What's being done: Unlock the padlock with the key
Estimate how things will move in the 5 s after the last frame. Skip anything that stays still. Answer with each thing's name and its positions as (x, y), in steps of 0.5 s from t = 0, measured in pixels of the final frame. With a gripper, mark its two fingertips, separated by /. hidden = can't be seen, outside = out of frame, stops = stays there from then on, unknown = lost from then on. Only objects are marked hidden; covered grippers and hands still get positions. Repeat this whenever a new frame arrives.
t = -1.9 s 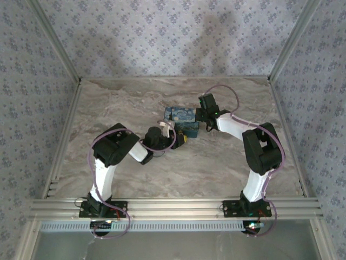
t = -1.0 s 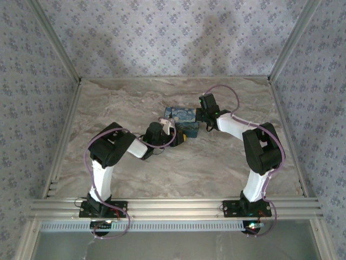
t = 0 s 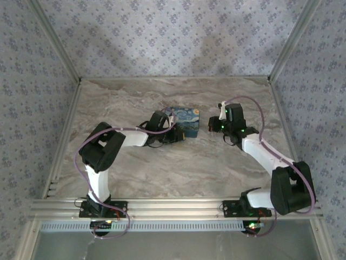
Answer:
robot's right gripper: (210, 121)/(210, 121) (204, 128)/(204, 128) (204, 125)/(204, 125) (200, 121)/(200, 121) (200, 121)/(200, 121) (198, 121)/(199, 121) (196, 122)/(197, 122) (196, 121)/(196, 121) (196, 121)/(196, 121) (197, 122)/(197, 122) (200, 124)/(200, 124)

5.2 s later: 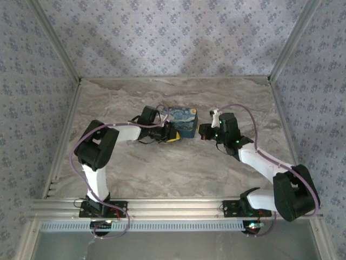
robot's right gripper: (199, 127)/(199, 127) (197, 131)/(198, 131) (193, 139)/(193, 139) (190, 136)/(191, 136) (193, 128)/(194, 128) (190, 139)/(190, 139) (187, 138)/(187, 138) (186, 137)/(186, 138) stops

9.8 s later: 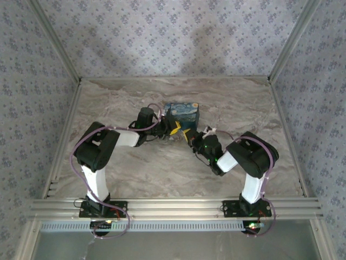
robot's right gripper: (185, 131)/(185, 131) (184, 131)/(184, 131) (183, 130)/(183, 131) (180, 128)/(180, 129) (183, 136)/(185, 140) (189, 134)/(196, 135) (188, 139)/(195, 136) (184, 139)/(191, 135) (182, 136)/(189, 133) (182, 137)/(188, 133) (182, 137)/(186, 135)

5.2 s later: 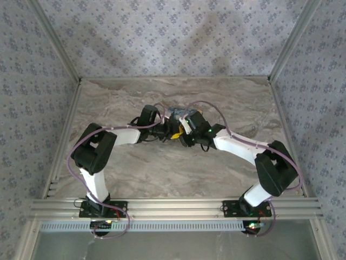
small metal key: hidden (187, 143) (183, 147) (182, 148) (183, 148) (184, 149) (186, 149) hidden hidden hidden hidden
robot's left gripper: (182, 133)/(182, 133) (179, 141)/(181, 140) (177, 144)/(180, 142) (160, 131)/(165, 128) (159, 121)/(165, 117) (167, 124)/(173, 121) (163, 128)/(169, 125) (159, 126)/(167, 122) (158, 126)/(170, 120) (160, 125)/(173, 119) (161, 126)/(173, 119)
robot's right gripper: (183, 139)/(188, 136) (189, 143)/(195, 141) (191, 140)/(199, 139) (198, 133)/(206, 134) (201, 125)/(209, 128) (195, 116)/(203, 119) (193, 116)/(201, 119) (191, 130)/(201, 129) (186, 145)/(195, 141) (183, 149)/(192, 145) (184, 146)/(187, 145)

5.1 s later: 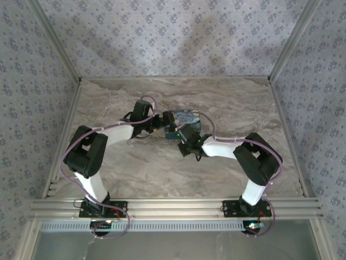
robot's left gripper: (161, 126)/(173, 119) (161, 124)/(173, 117) (165, 123)/(176, 115) (164, 126)/(175, 117) (154, 125)/(165, 117) (145, 130)/(159, 123) (140, 132)/(155, 126) (135, 133)/(150, 127) (109, 121)/(128, 117) (96, 130)/(115, 127) (97, 126)/(115, 124)
robot's right gripper: (185, 145)/(186, 145) (183, 149)/(184, 149) (179, 146)/(179, 146) (176, 147)/(176, 147) (177, 144)/(177, 144) (198, 131)/(198, 131) (221, 134)/(222, 134) (215, 137)/(222, 138) (221, 122)/(241, 125) (236, 126)/(255, 130) (234, 126)/(253, 128)

